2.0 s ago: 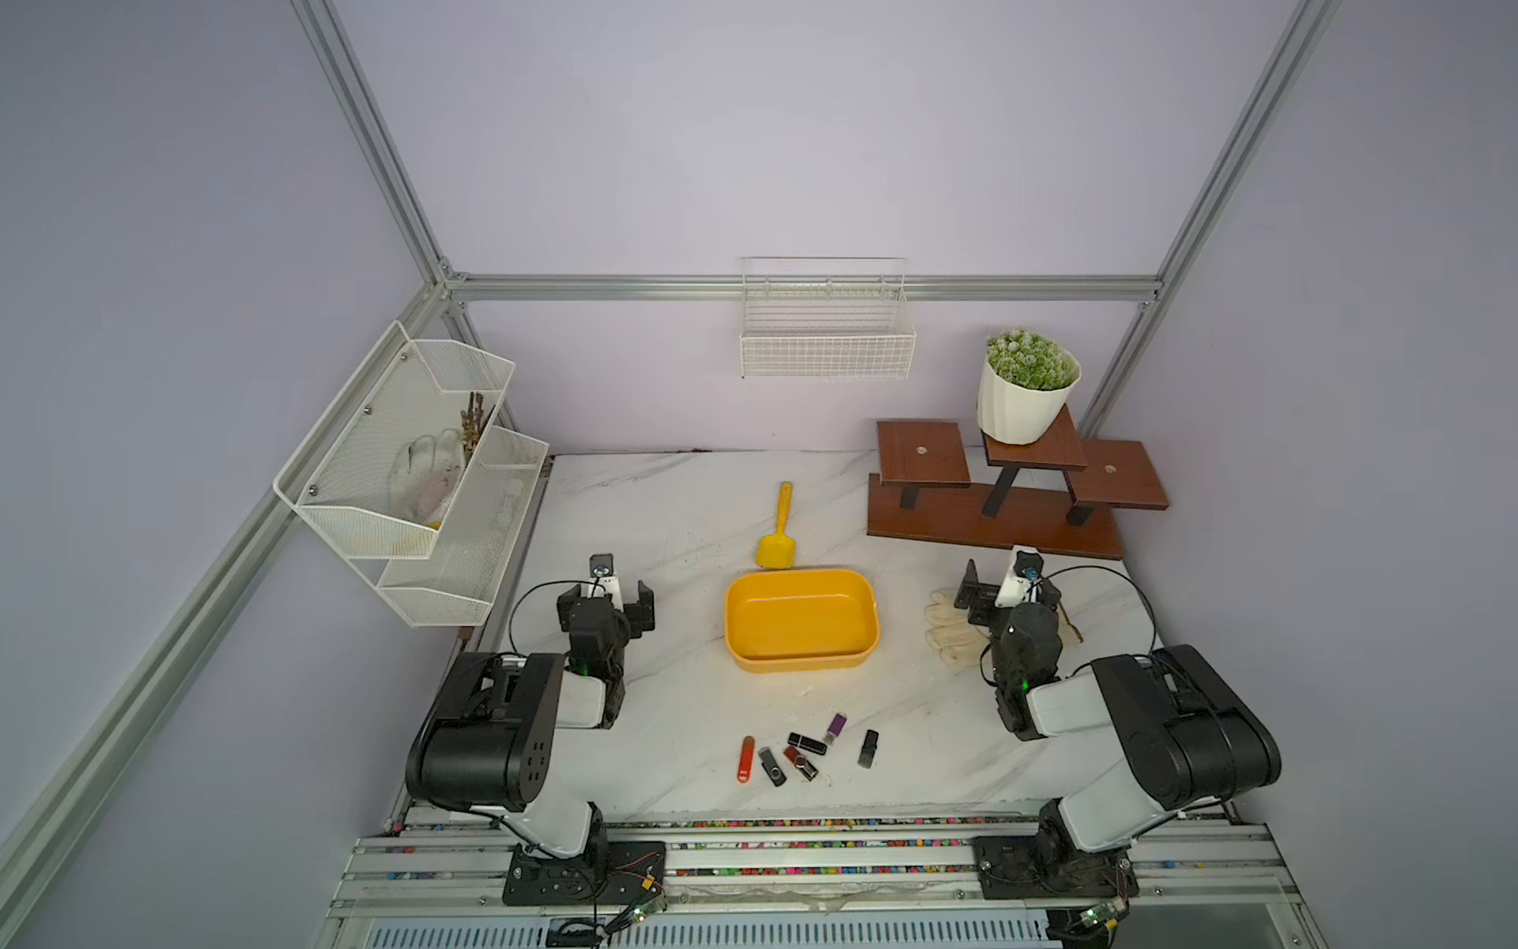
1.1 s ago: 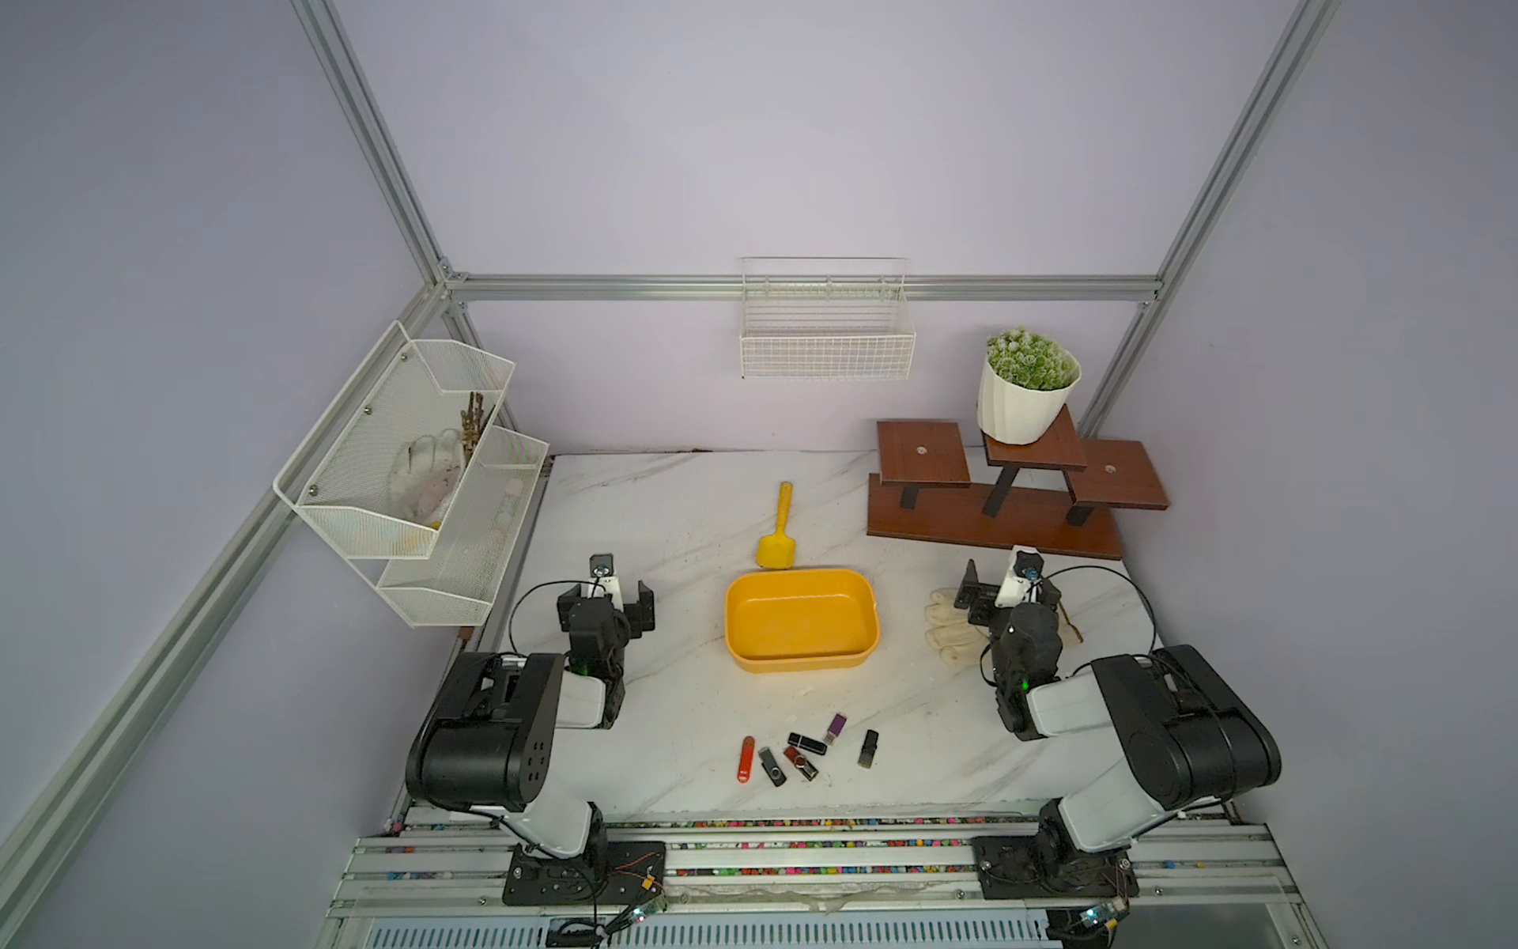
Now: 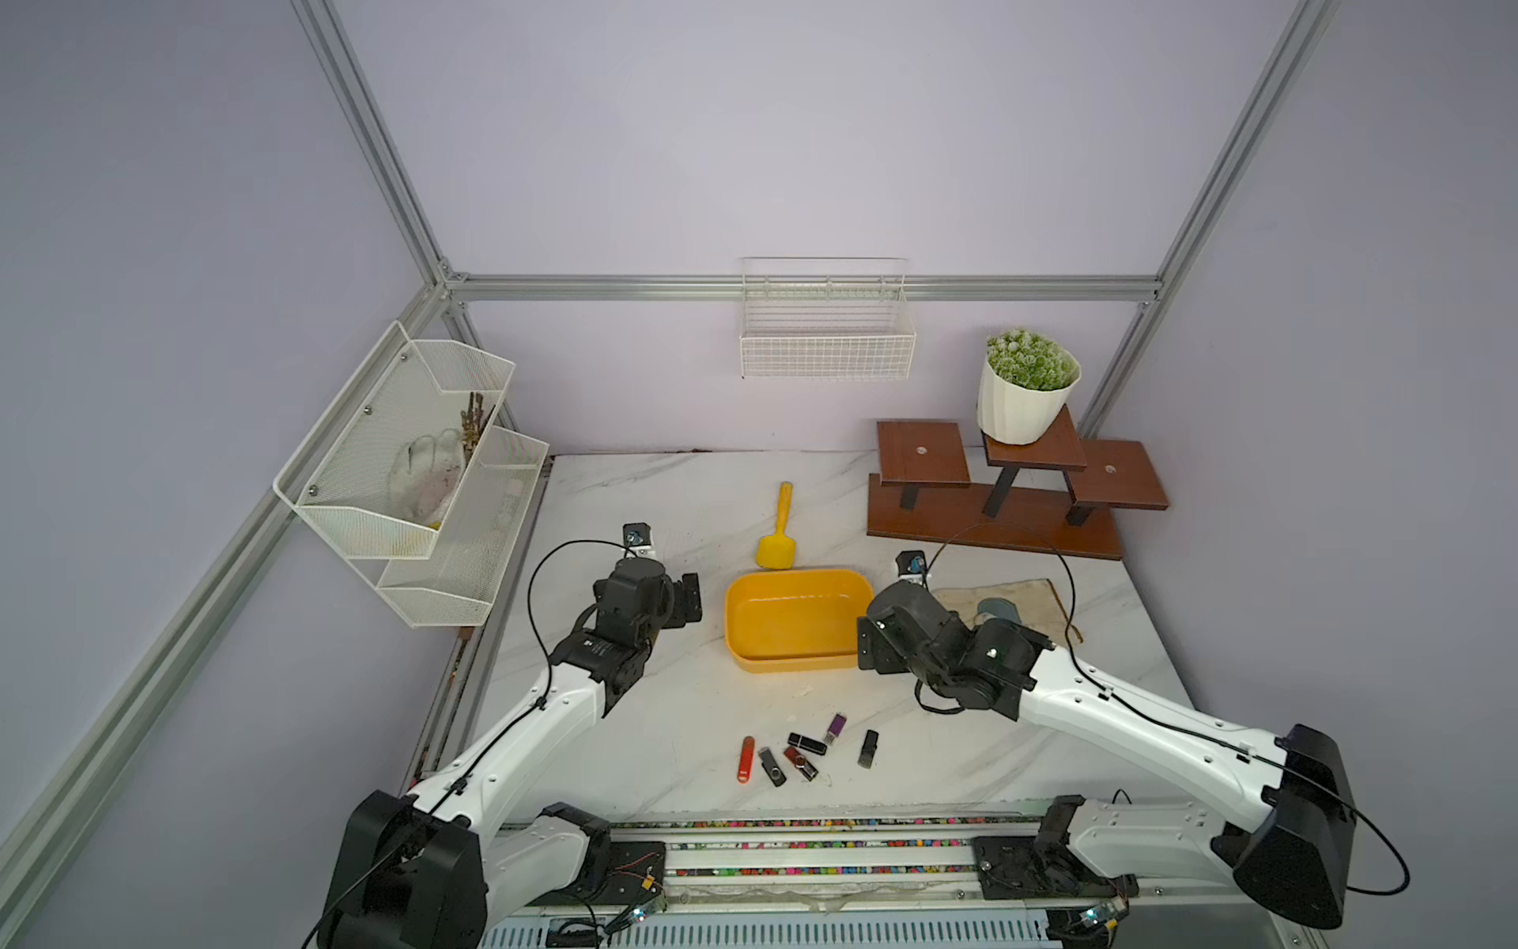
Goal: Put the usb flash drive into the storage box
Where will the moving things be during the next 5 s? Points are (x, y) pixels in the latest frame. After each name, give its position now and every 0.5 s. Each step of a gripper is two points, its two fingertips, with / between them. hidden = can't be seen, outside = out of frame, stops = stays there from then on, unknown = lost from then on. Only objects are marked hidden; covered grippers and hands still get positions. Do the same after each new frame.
robot's left gripper: (628, 581)/(689, 577) (634, 623)/(694, 615) (642, 630)/(703, 624) (643, 631)/(704, 626) (644, 637)/(704, 633) (643, 644)/(704, 640) (646, 657)/(707, 653) (657, 689)/(718, 684) (692, 723)/(743, 727) (700, 738)/(747, 742) (704, 746)/(754, 752)
robot's right gripper: (861, 629)/(920, 626) (865, 711)/(915, 709) (857, 734)/(900, 731) (853, 748)/(889, 744) (855, 748)/(888, 747) (860, 750)/(886, 751) (865, 751)/(879, 751) (871, 748)/(884, 748) (886, 690)/(899, 690) (842, 589)/(854, 588) (827, 613)/(838, 611)

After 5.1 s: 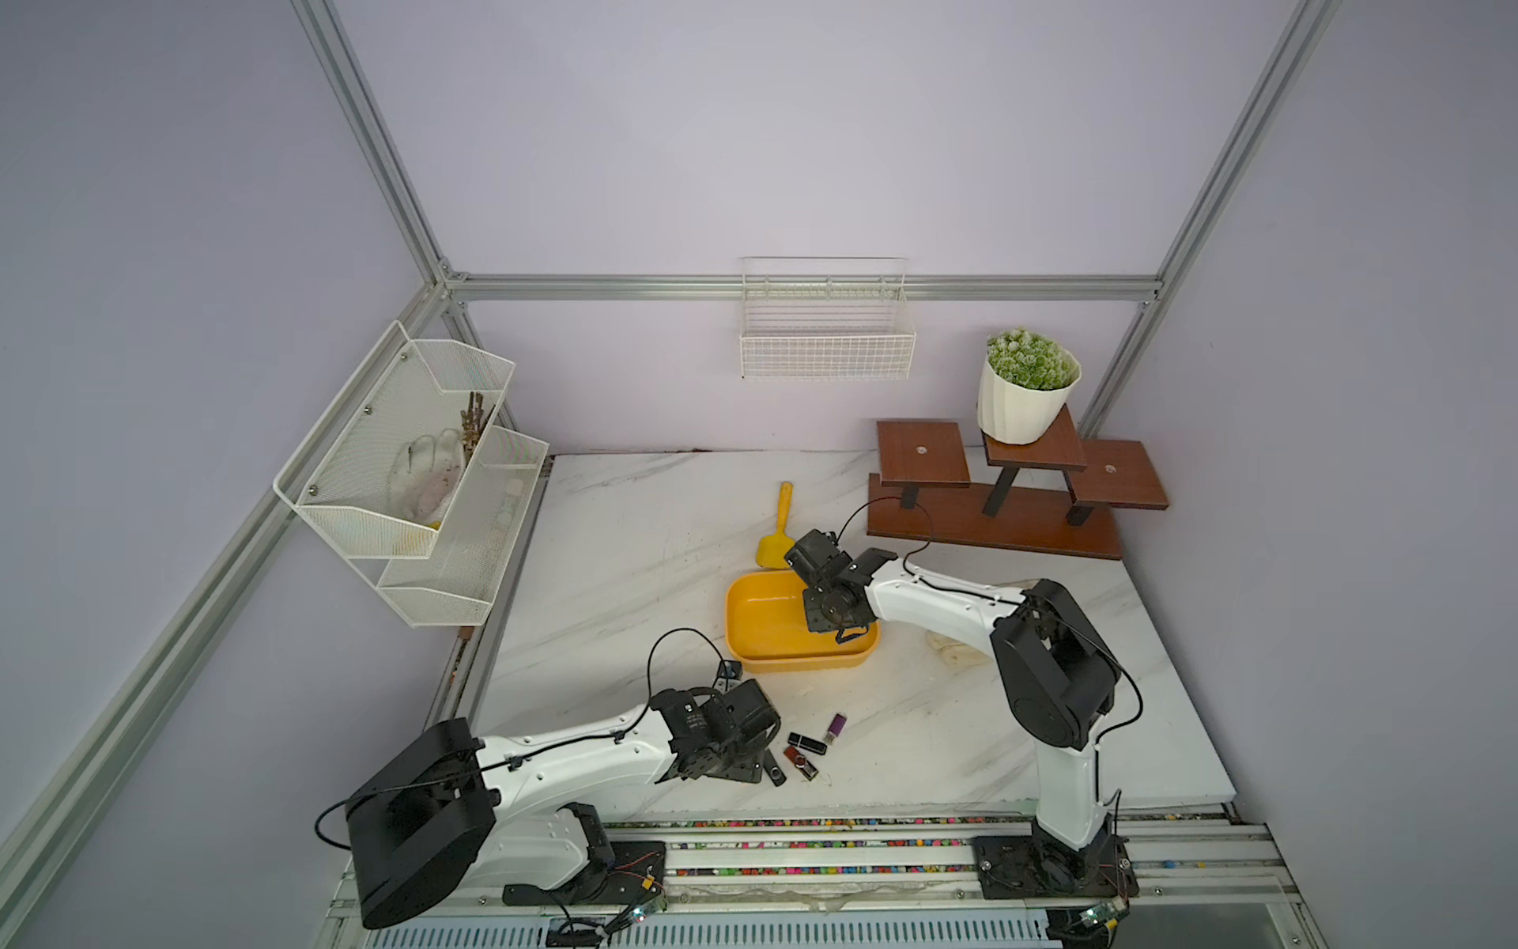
red USB flash drive: hidden hidden hidden (737, 760) (735, 762) hidden hidden (789, 604) (804, 620) stops
robot's left gripper: (706, 751)/(754, 757) (714, 752)/(757, 759) (724, 756)/(750, 760) (735, 753)/(746, 755) (737, 752)/(746, 754) (726, 751)/(734, 753) (746, 638)/(755, 639) (791, 603)/(799, 604) (804, 619)/(811, 620) (805, 625)/(813, 626) (814, 615)/(821, 616)
robot's right gripper: (826, 613)/(838, 611) (814, 618)/(849, 612) (820, 589)/(856, 585) (847, 620)/(885, 616) (855, 690)/(895, 683) (850, 707)/(889, 703) (882, 662)/(924, 666) (899, 628)/(942, 633) (906, 626)/(949, 632) stops

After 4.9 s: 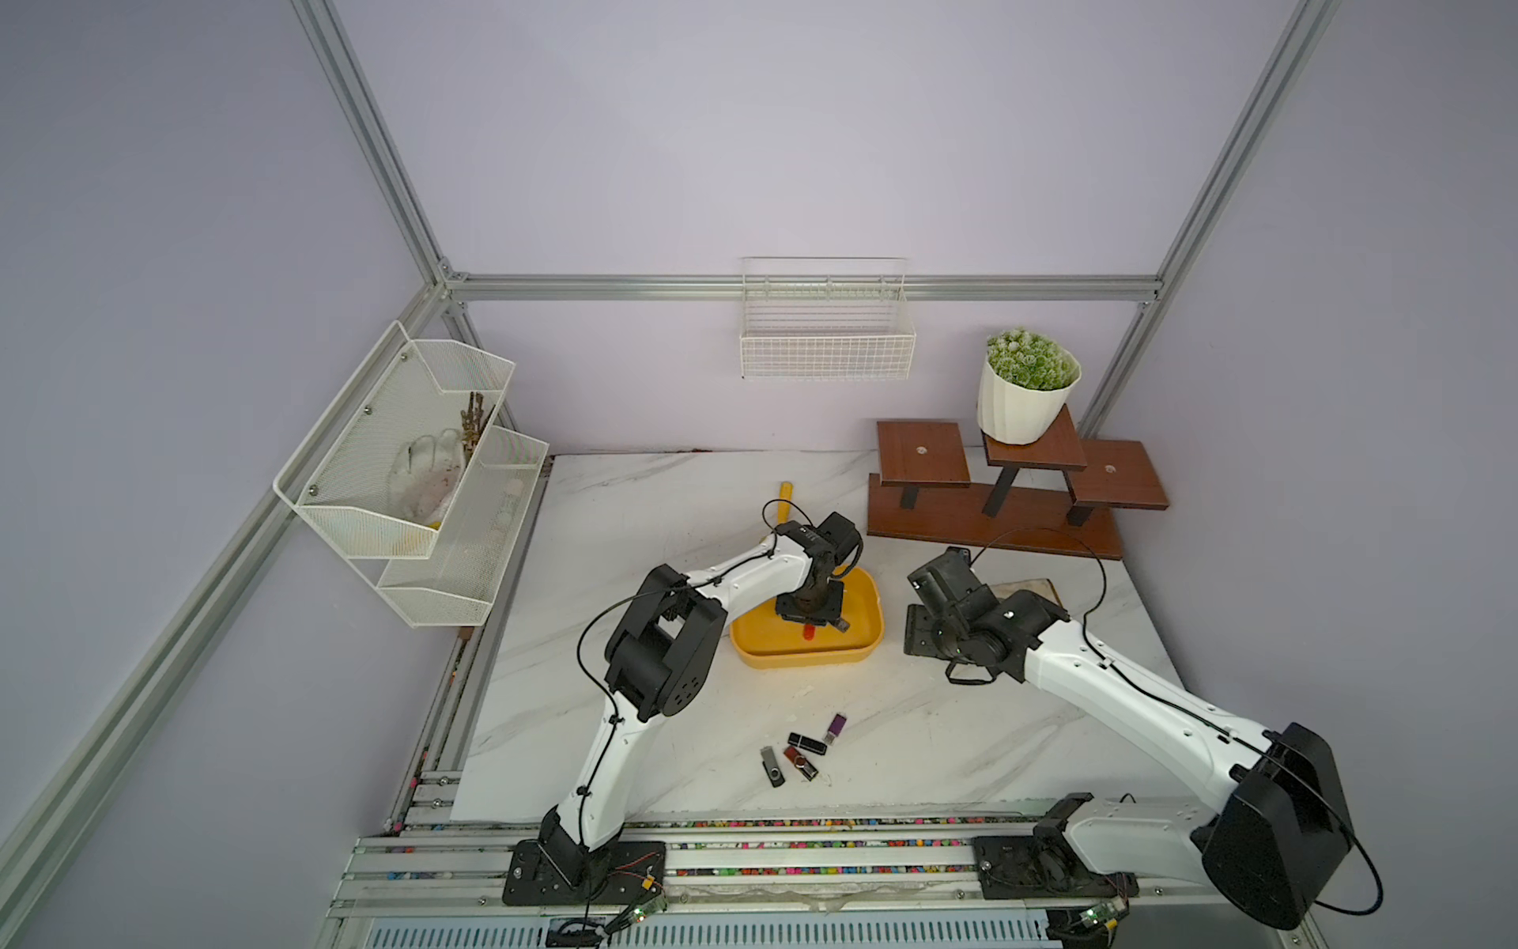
robot's left gripper: (811, 619)/(818, 620) (818, 606)/(825, 607) (822, 599)/(831, 600) (805, 591)/(838, 595) (708, 532)/(757, 534) (666, 624)/(716, 625) (667, 625)/(718, 624) (668, 635)/(718, 634) (664, 649)/(713, 648) (665, 657)/(715, 654) (672, 680)/(722, 678)
robot's right gripper: (912, 630)/(955, 636) (913, 629)/(957, 635) (913, 629)/(956, 635) (906, 647)/(949, 651) (853, 715)/(896, 715) (820, 728)/(860, 729) (824, 724)/(854, 724) (830, 729)/(854, 728) (835, 731)/(847, 731) (842, 731)/(853, 731) (847, 655)/(859, 655)

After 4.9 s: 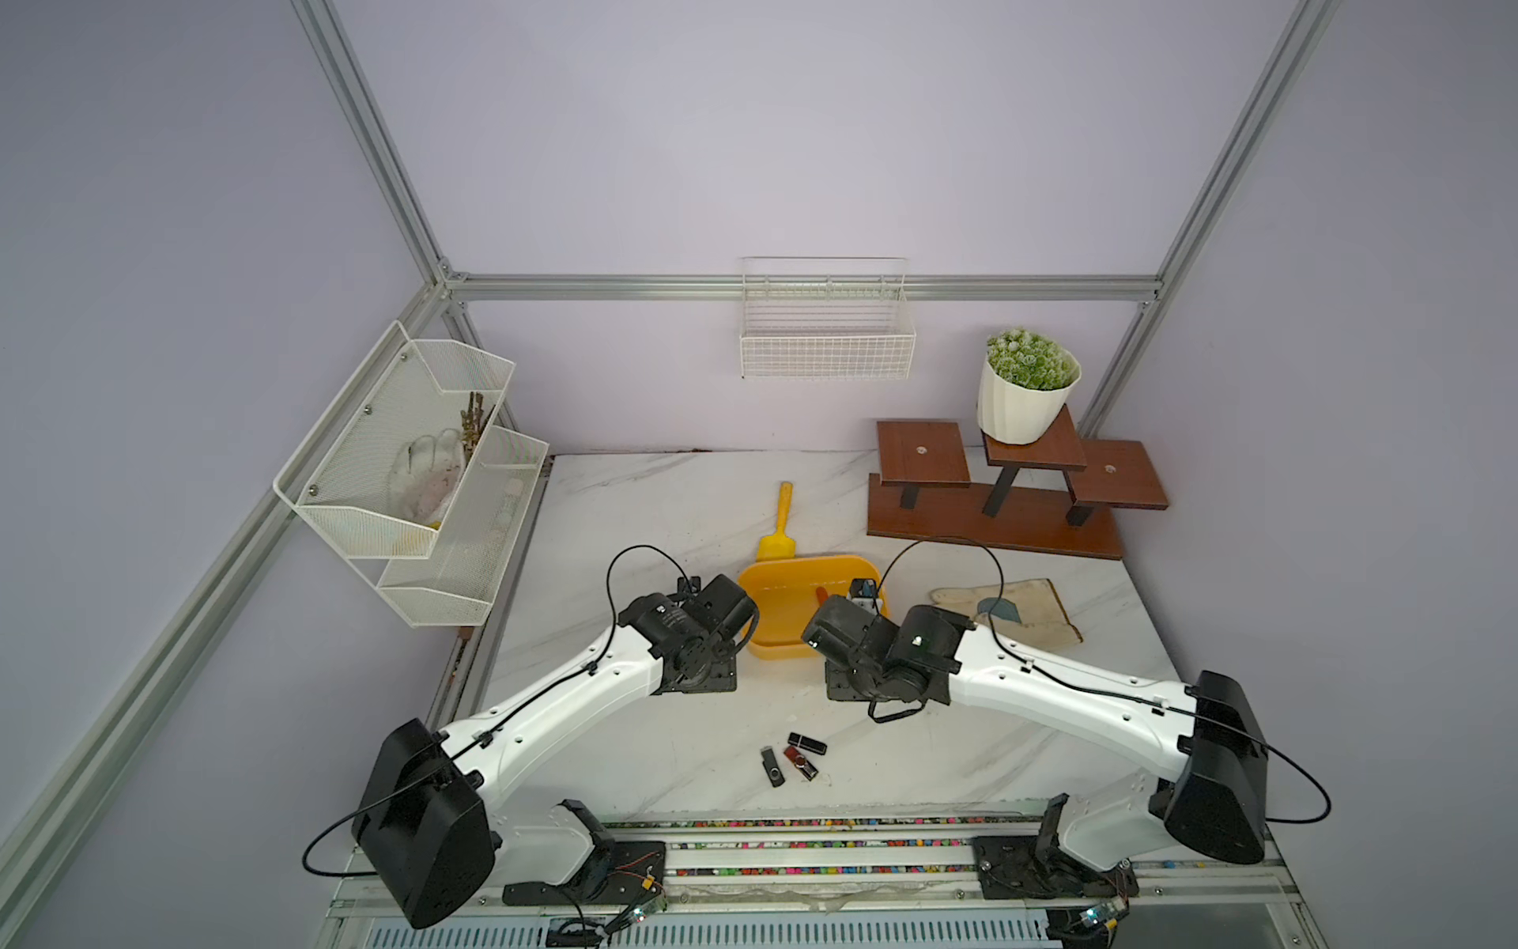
dark grey USB flash drive: (771, 766) (771, 766) (771, 766) (771, 766) (771, 766) (771, 766) (771, 766) (771, 766) (768, 769) (764, 769) (725, 703)
robot's left gripper: (669, 675)/(719, 672) (685, 692)/(735, 689) (680, 699)/(731, 694) (673, 707)/(723, 701) (699, 726)/(750, 721) (739, 754)/(782, 750) (750, 765)/(788, 758) (750, 773)/(784, 766) (757, 772)/(778, 768) (762, 770)/(773, 768) (752, 729)/(762, 727)
robot's right gripper: (845, 676)/(856, 676) (819, 613)/(829, 611) (799, 607)/(809, 605) (785, 603)/(810, 597) (815, 548)/(847, 545) (859, 553)/(893, 551) (874, 552)/(909, 551) (884, 561)/(919, 560) (886, 576)/(920, 575) (885, 608)/(918, 606) (872, 655)/(906, 650)

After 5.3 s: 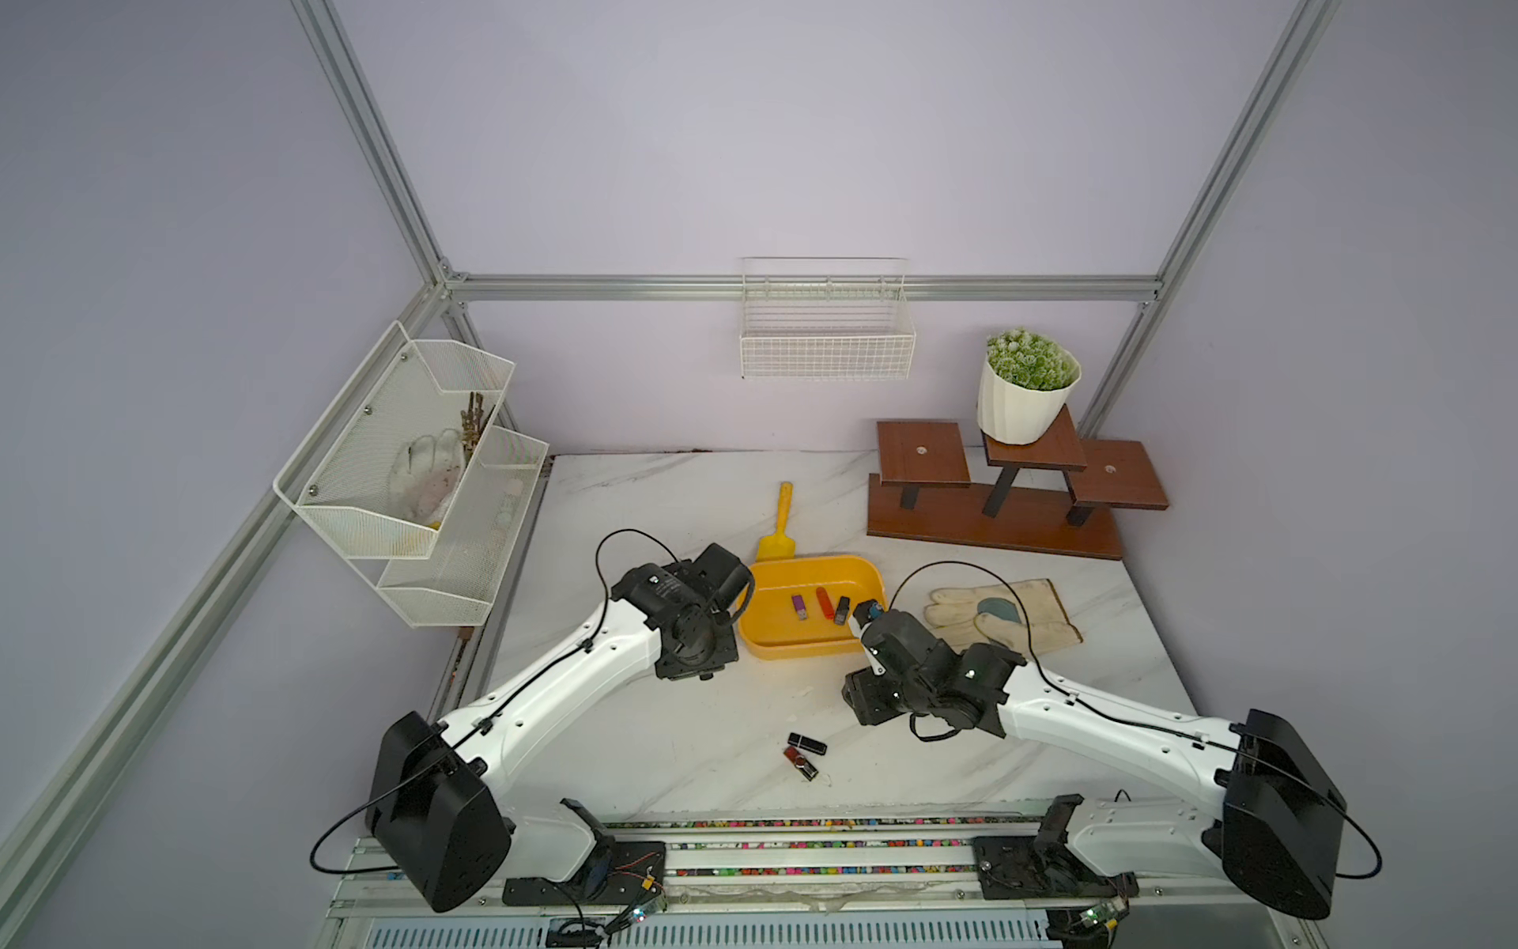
dark grey USB flash drive: (702, 664) (662, 660) (657, 673) (657, 679) (658, 675) (672, 637) (758, 567) (784, 595) (785, 614) stops
robot's left gripper: (702, 663)/(713, 661) (656, 664)/(667, 661) (656, 668)/(667, 666) (655, 678)/(665, 676) (653, 678)/(663, 675) (667, 640)/(677, 638) (751, 558)/(760, 557) (789, 586)/(798, 586) (784, 619)/(793, 619) (779, 600)/(804, 598) (696, 529)/(734, 523)
robot's right gripper: (844, 695)/(874, 683) (804, 756)/(831, 738) (788, 776)/(812, 761) (789, 774)/(808, 762) (791, 766)/(802, 759) (794, 763)/(804, 756) (857, 661)/(869, 659) (894, 632)/(906, 631) (897, 632)/(909, 630) (887, 630)/(899, 628) (843, 599)/(854, 597)

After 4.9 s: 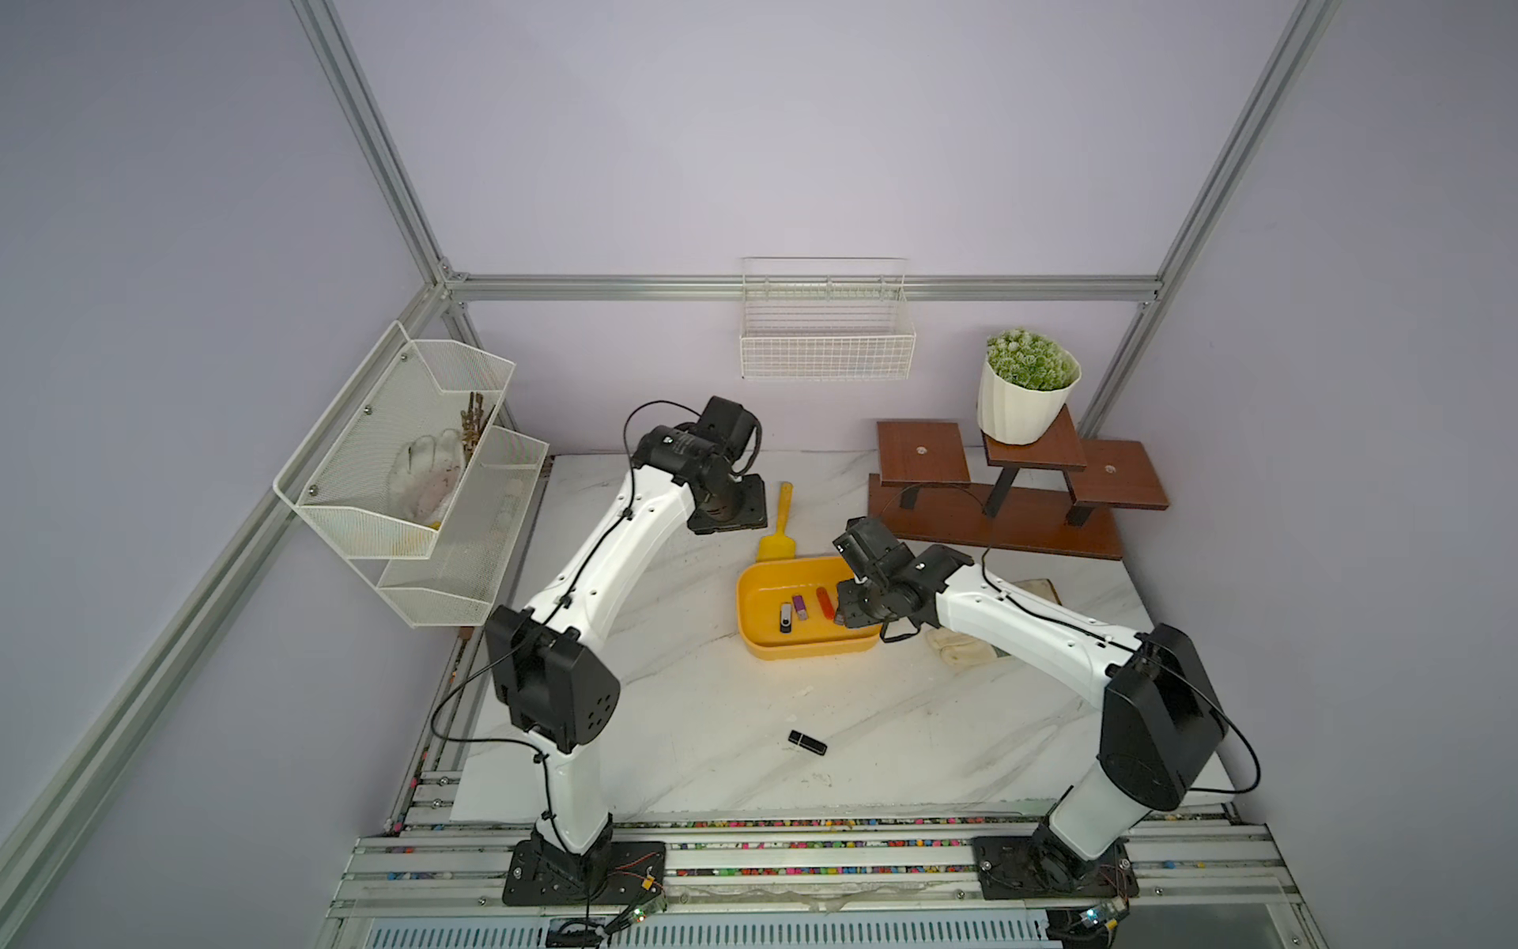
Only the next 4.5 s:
robot's left gripper: (727, 524)/(763, 520) (652, 591)/(695, 584) (650, 598)/(693, 590) stops
robot's right gripper: (853, 604)/(864, 601) (812, 592)/(822, 589) (805, 595)/(814, 592) (805, 600)/(815, 597) (806, 602)/(815, 598) (803, 603)/(819, 597) (816, 597)/(839, 588) (812, 733)/(839, 711) (796, 761)/(818, 739) (792, 754)/(806, 739)

